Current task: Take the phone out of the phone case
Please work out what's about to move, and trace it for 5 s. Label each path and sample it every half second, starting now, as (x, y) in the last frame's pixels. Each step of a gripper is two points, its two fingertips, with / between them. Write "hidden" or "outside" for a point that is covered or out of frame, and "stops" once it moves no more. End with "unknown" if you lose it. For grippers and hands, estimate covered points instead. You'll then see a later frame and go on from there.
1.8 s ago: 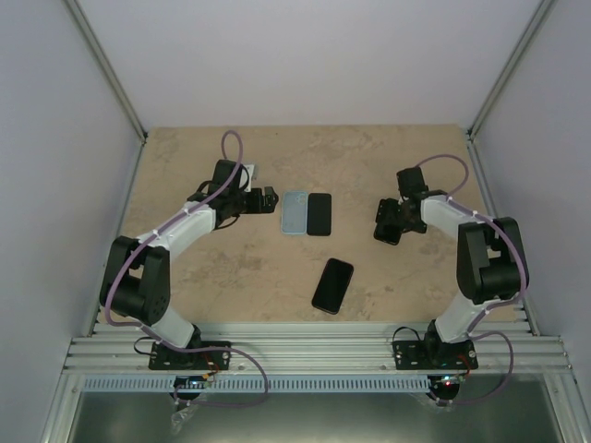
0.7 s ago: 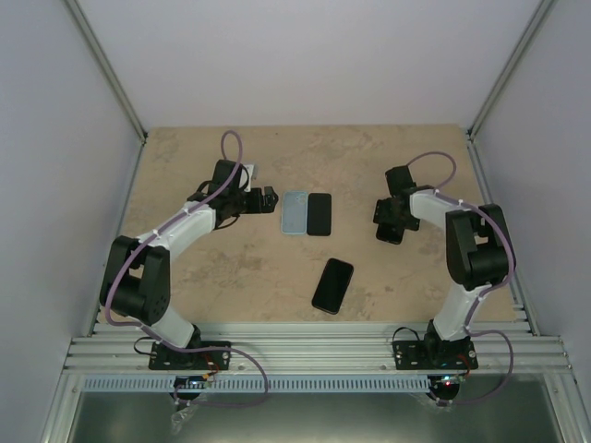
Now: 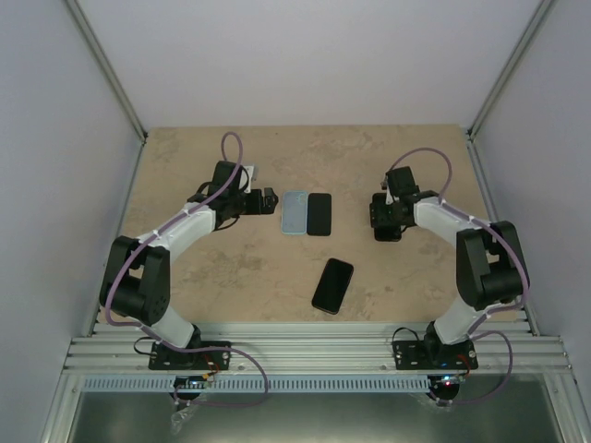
black smartphone: (387, 218) (363, 213) (342, 214) (330, 220) (328, 220) (327, 220) (324, 229) (323, 238) (327, 248) (330, 253) (331, 254)
black phone case: (387, 218) (363, 213) (342, 214) (330, 220) (328, 220) (327, 220) (324, 229) (323, 238) (327, 248) (330, 253) (331, 254)
robot's left gripper: (250, 201)/(278, 200) (263, 201)/(287, 202) (282, 209)/(295, 210) (299, 208)/(309, 209) (307, 212)/(312, 211) (311, 210)/(312, 209) (308, 216)/(309, 216) (307, 227)/(308, 228) (310, 231)/(311, 233) (315, 238)/(316, 239) (316, 238)/(317, 240)
robot's right gripper: (373, 217)/(399, 216) (356, 219)/(379, 208) (331, 225)/(349, 204) (321, 232)/(337, 209) (317, 231)/(333, 208) (317, 231)/(334, 207) (326, 221)/(343, 193) (334, 232)/(341, 211) (330, 238)/(333, 226) (329, 236)/(329, 232) (327, 242)/(327, 240)

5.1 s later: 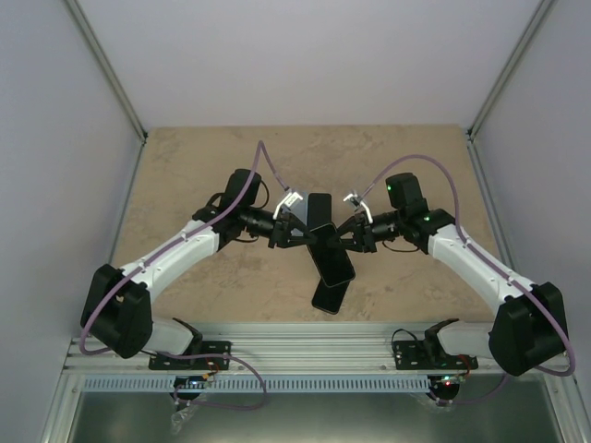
black smartphone: (331, 255) (328, 237) (327, 197) (330, 174) (333, 176) (333, 176) (333, 176) (334, 177) (335, 177) (332, 179) (326, 182)
black phone case: (331, 255) (328, 237) (327, 197) (330, 174) (333, 176) (333, 176) (333, 176) (334, 177) (335, 177) (332, 179) (326, 182)
robot's left gripper: (316, 238)/(317, 240) (318, 221)/(319, 230) (302, 208)/(304, 222) (303, 202)/(305, 211) (304, 198)/(306, 204) (309, 200)/(311, 204) (311, 202)/(313, 207) (311, 205)/(312, 209) (310, 205)/(312, 208) stops
robot's right gripper: (327, 242)/(328, 240) (324, 224)/(324, 222) (329, 171)/(329, 170) (336, 158)/(335, 159) (339, 160)/(338, 161) (339, 161)/(338, 162) (339, 160)/(338, 161) (339, 162)/(339, 163) (341, 162)/(340, 162) (339, 164)/(338, 164) (331, 169)/(331, 170)

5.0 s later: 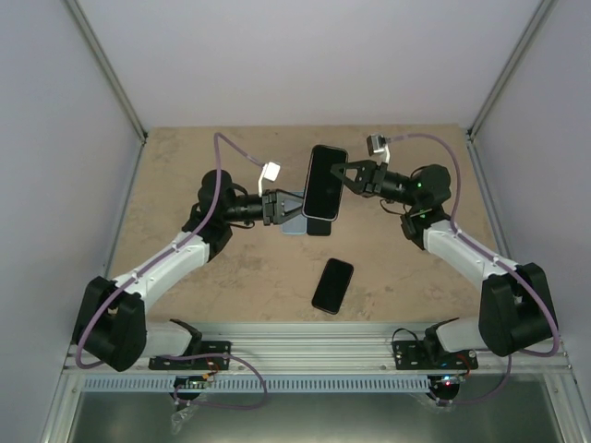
black smartphone: (325, 183) (319, 186) (317, 187) (312, 181) (302, 176) (295, 177) (291, 179) stops
black phone case: (325, 183) (319, 186) (317, 187) (312, 181) (302, 176) (295, 177) (291, 179) stops
robot's left gripper: (311, 202)/(312, 204) (310, 204)/(310, 204) (310, 205)/(310, 206) (307, 200)/(308, 200) (298, 194)/(298, 194) (291, 193)/(292, 193) (289, 193)/(290, 192) (289, 193)/(290, 192) (289, 193)/(290, 192) (289, 190)/(289, 188) (289, 188)/(289, 187)
robot's right gripper: (331, 169)/(330, 170) (324, 173)/(323, 173) (322, 174)/(321, 174) (326, 177)/(328, 179) (330, 163)/(341, 157) (303, 185)/(320, 163) (291, 195)/(304, 171) (285, 198)/(296, 176) (288, 202)/(298, 181) (288, 195)/(294, 181) (288, 191)/(291, 182)

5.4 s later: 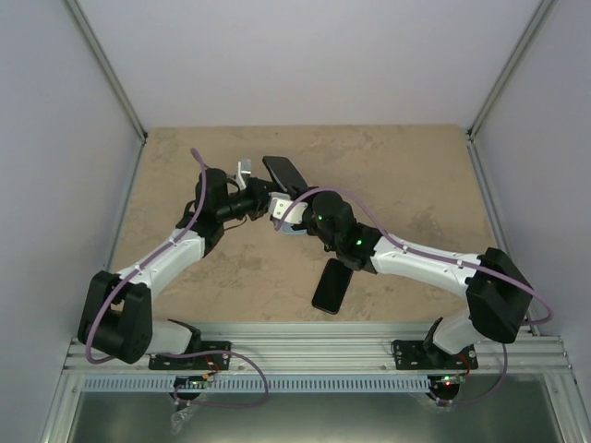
black smartphone: (289, 181) (289, 183) (289, 181) (290, 179) (300, 175) (319, 178) (344, 190) (354, 202) (352, 207) (350, 213) (350, 214)
black phone case: (288, 181) (287, 185) (287, 183) (288, 181) (285, 181) (279, 180) (273, 179) (272, 174) stops
robot's left gripper: (287, 189)/(287, 188) (285, 194)/(286, 193) (287, 192)/(287, 190) (289, 190)/(290, 188) (286, 194)/(286, 193) (276, 196)/(277, 195) (272, 194)/(273, 193) (271, 189)/(273, 188) stops
robot's right gripper: (288, 187)/(289, 185) (291, 184)/(292, 182) (291, 185)/(293, 181) (295, 179)/(296, 177) (296, 174)/(297, 171) (311, 158)/(312, 156) (346, 191)/(347, 189) (358, 206)/(359, 204) (356, 205)/(356, 204) (351, 213)/(352, 209) (347, 223)/(348, 216)

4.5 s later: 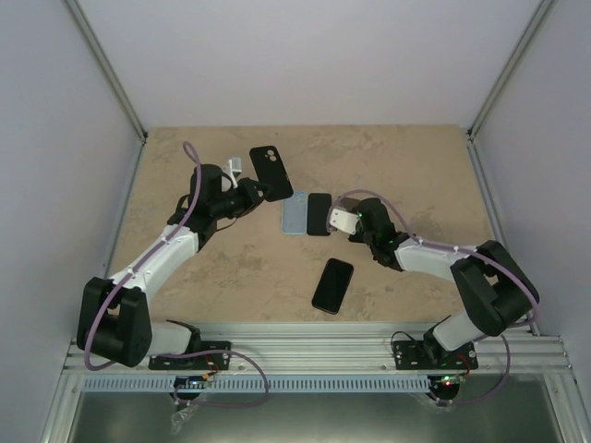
black phone case: (272, 174) (272, 174) (271, 174) (270, 174) (269, 175) (269, 177) (268, 179) (266, 186) (264, 203) (265, 212) (260, 217)
robot's left gripper: (270, 189)/(272, 188) (270, 189)/(272, 188) (270, 189)/(272, 188) (269, 188)/(270, 187) (268, 189)/(269, 188) (268, 192)/(269, 191) (267, 194)/(268, 193) (258, 198)/(260, 198) (258, 215)/(260, 215) (258, 220)/(263, 218) (246, 212)/(263, 209)
robot's right gripper: (351, 213)/(353, 209) (347, 223)/(348, 216) (345, 226)/(347, 219) (344, 228)/(346, 220) (345, 228)/(347, 220) (344, 232)/(348, 216) (344, 242)/(351, 213) (339, 224)/(355, 192) (343, 231)/(360, 199) (344, 254)/(354, 223) (349, 268)/(355, 240)

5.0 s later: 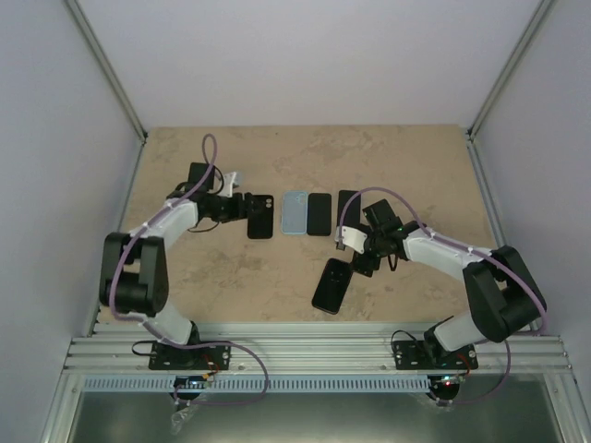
black smartphone in dark case: (332, 285) (332, 285) (332, 285) (332, 285) (335, 287) (337, 287) (334, 265) (335, 246) (337, 240) (336, 236) (336, 222)
robot's left gripper: (246, 212)/(263, 208) (281, 232)/(302, 252) (312, 270)/(336, 291) (320, 273)/(348, 290) (325, 278)/(352, 295) (328, 276)/(352, 292) (324, 250)/(348, 267) (317, 230)/(343, 245) (320, 225)/(347, 240) (321, 224)/(348, 239) (307, 202)/(338, 225)
robot's right gripper: (349, 268)/(355, 240) (347, 267)/(354, 240) (357, 239)/(375, 214) (377, 215)/(402, 197) (376, 217)/(400, 199) (375, 219)/(399, 201) (374, 211)/(398, 197) (357, 214)/(370, 209) (344, 223)/(351, 220) (345, 222)/(346, 222) (349, 205)/(349, 205)

